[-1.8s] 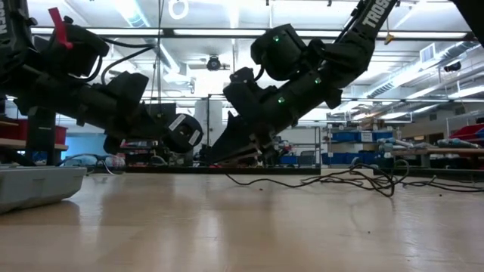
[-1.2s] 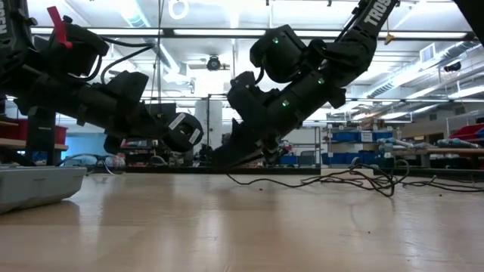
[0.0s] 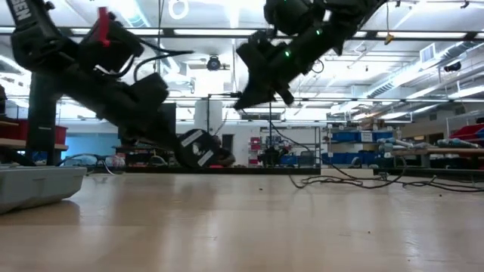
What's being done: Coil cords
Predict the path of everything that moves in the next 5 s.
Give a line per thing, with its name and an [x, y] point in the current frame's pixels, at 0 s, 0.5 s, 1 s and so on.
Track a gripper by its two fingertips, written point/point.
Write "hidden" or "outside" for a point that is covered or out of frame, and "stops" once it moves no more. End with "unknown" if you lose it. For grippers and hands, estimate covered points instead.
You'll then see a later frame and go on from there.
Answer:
black spool with white labels: [196, 149] [216, 121] [228, 102] [228, 95] [228, 88] [202, 109] [193, 119] stops
robot's left gripper: [184, 149]/[184, 149] [213, 113]/[213, 113] [220, 99]/[220, 99] [225, 89]/[225, 89] [216, 93]/[216, 93] [190, 117]/[190, 117] [181, 123]/[181, 123] [180, 126]/[180, 126] [180, 126]/[180, 126] [180, 126]/[180, 126] [183, 116]/[183, 116]
robot's right gripper: [235, 106]/[235, 106] [219, 81]/[219, 81] [215, 80]/[215, 80] [231, 117]/[231, 117] [256, 138]/[258, 138] [278, 149]/[280, 150] [239, 141]/[242, 145] [218, 172]/[225, 175] [217, 165]/[218, 165] [208, 149]/[211, 152] [210, 155]/[216, 160]

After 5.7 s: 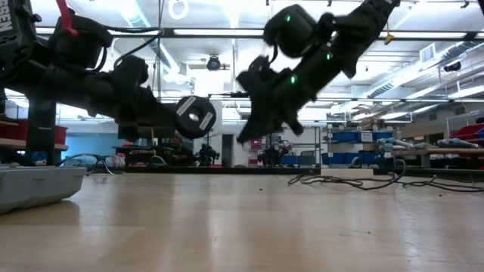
black spool with white labels: [195, 116] [213, 131] [234, 117] [230, 103] [194, 118] [184, 121] [183, 122] [191, 130] [202, 139] [213, 148] [207, 148]
thin black cord: [358, 178] [355, 173] [355, 174] [353, 176] [342, 178] [332, 178] [330, 178] [328, 178] [325, 179] stops
robot's left gripper: [183, 122]/[183, 122] [202, 130]/[202, 130] [226, 119]/[226, 119] [217, 109]/[217, 109] [181, 124]/[181, 124] [173, 126]/[173, 126] [173, 127]/[173, 127] [177, 118]/[177, 118] [176, 134]/[176, 134] [202, 146]/[202, 146] [202, 142]/[202, 142]
robot's right gripper: [238, 138]/[238, 138] [223, 102]/[223, 102] [223, 102]/[224, 103] [237, 123]/[240, 126] [275, 119]/[277, 121] [216, 139]/[222, 142] [203, 163]/[209, 164] [218, 179]/[219, 179] [227, 147]/[227, 147] [201, 122]/[201, 122] [197, 103]/[201, 107]

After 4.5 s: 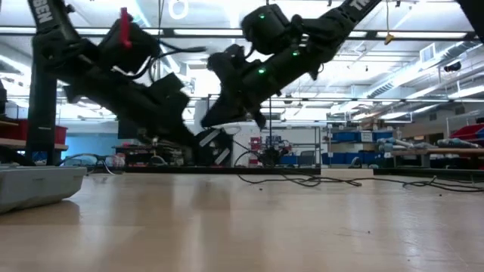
black spool with white labels: [213, 148] [207, 148] [202, 147] [198, 147] [199, 148] [184, 153] [178, 154] [179, 154] [179, 153] [180, 151] [182, 149]
thin black cord: [321, 179] [321, 180] [321, 180] [321, 181] [321, 181] [325, 182] [331, 182] [340, 182] [350, 182] [353, 182] [354, 181]
robot's left gripper: [202, 146]/[202, 146] [202, 142]/[202, 142] [198, 139]/[198, 139] [188, 147]/[188, 147] [188, 148]/[188, 148] [173, 156]/[173, 156] [169, 153]/[169, 153] [170, 153]/[170, 153] [168, 153]/[168, 153] [170, 152]/[170, 152] [174, 147]/[174, 147]
robot's right gripper: [201, 122]/[201, 122] [197, 103]/[201, 107] [238, 115]/[241, 117] [234, 157]/[238, 158] [242, 184]/[245, 184] [272, 174]/[275, 176] [320, 151]/[323, 152] [251, 183]/[253, 183] [423, 186]/[423, 186] [434, 131]/[434, 131] [243, 83]/[244, 84]

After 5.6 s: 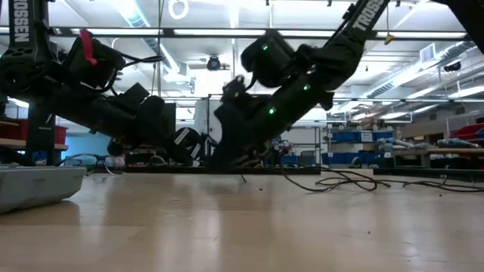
black spool with white labels: [185, 146] [191, 134] [197, 127] [204, 140] [231, 120] [238, 92] [219, 87] [211, 79] [231, 77] [242, 51] [240, 17]
thin black cord: [354, 181] [355, 181] [355, 181] [345, 179] [339, 177] [339, 177] [337, 177] [334, 177] [331, 176] [334, 174] [336, 173]
robot's left gripper: [175, 147]/[175, 147] [179, 142]/[179, 142] [190, 122]/[190, 122] [194, 146]/[194, 146] [222, 125]/[222, 125] [230, 94]/[230, 94] [209, 96]/[209, 96] [200, 79]/[200, 79] [224, 82]/[224, 82] [229, 58]/[230, 58] [233, 23]/[233, 23]
robot's right gripper: [205, 169]/[212, 171] [222, 181]/[223, 181] [240, 180]/[240, 180] [224, 126]/[224, 126] [209, 106]/[209, 107] [237, 135]/[237, 135] [250, 147]/[250, 147] [210, 108]/[210, 108] [206, 105]/[206, 105] [220, 124]/[220, 124] [261, 155]/[261, 155]

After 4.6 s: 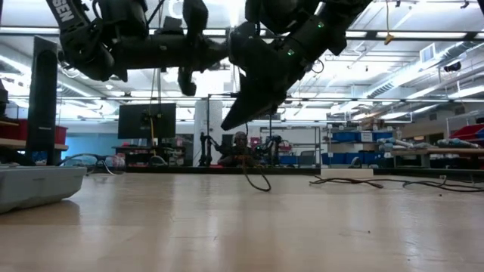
black spool with white labels: [244, 46] [239, 10] [241, 23] [243, 26] [231, 53] [209, 95] [192, 130] [191, 136] [190, 141] [189, 145] [189, 148]
thin black cord: [335, 174] [337, 173] [338, 172] [340, 174] [342, 175] [344, 174] [346, 173] [347, 170] [347, 169] [344, 173] [342, 178]
robot's left gripper: [232, 50]/[232, 50] [233, 23]/[233, 23] [234, 32]/[234, 32] [234, 26]/[234, 26] [232, 63]/[232, 63] [199, 116]/[199, 116] [183, 132]/[183, 132] [181, 142]/[181, 142] [180, 145]/[180, 145] [176, 152]/[176, 152] [177, 150]/[177, 150]
robot's right gripper: [224, 128]/[224, 128] [253, 151]/[253, 151] [228, 131]/[228, 131] [255, 195]/[255, 195] [325, 179]/[325, 179] [326, 170]/[326, 170] [297, 122]/[297, 122] [316, 119]/[316, 119] [326, 117]/[327, 117] [323, 116]/[326, 124] [254, 149]/[258, 151]

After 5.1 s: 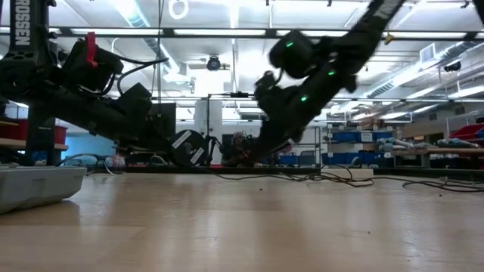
black spool with white labels: [188, 149] [191, 152] [197, 157] [221, 138] [231, 112] [208, 131] [197, 136] stops
robot's left gripper: [177, 150]/[177, 150] [177, 150]/[177, 150] [186, 158]/[186, 158] [212, 134]/[212, 134] [226, 113]/[226, 113] [191, 135]/[191, 135] [187, 138]/[187, 138] stops
robot's right gripper: [248, 159]/[251, 160] [260, 188]/[260, 188] [244, 137]/[244, 137] [214, 110]/[214, 110] [247, 146]/[247, 146] [246, 158]/[249, 159] [230, 163]/[232, 164] [232, 178]/[233, 178] [229, 170]/[232, 171] [231, 170]/[236, 171] [236, 189]/[240, 188]

